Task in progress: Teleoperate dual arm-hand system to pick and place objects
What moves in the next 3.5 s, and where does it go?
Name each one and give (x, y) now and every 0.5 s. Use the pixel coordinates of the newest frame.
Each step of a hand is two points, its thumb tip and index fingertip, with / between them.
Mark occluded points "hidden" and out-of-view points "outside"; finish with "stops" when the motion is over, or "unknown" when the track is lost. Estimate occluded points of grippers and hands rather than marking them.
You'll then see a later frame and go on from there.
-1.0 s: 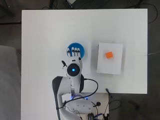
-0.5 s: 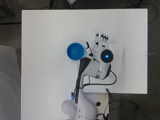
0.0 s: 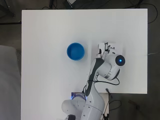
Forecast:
orange cube: hidden hidden (109, 55) (111, 56) (113, 56) (81, 46) (74, 52) hidden
robot hand: (100, 49)/(106, 43) (96, 46)/(109, 41) (100, 52)/(112, 47) (106, 54)/(112, 51) (109, 53)/(113, 52) (76, 45)/(80, 41) (69, 50)/(74, 46) (67, 52)/(74, 44)

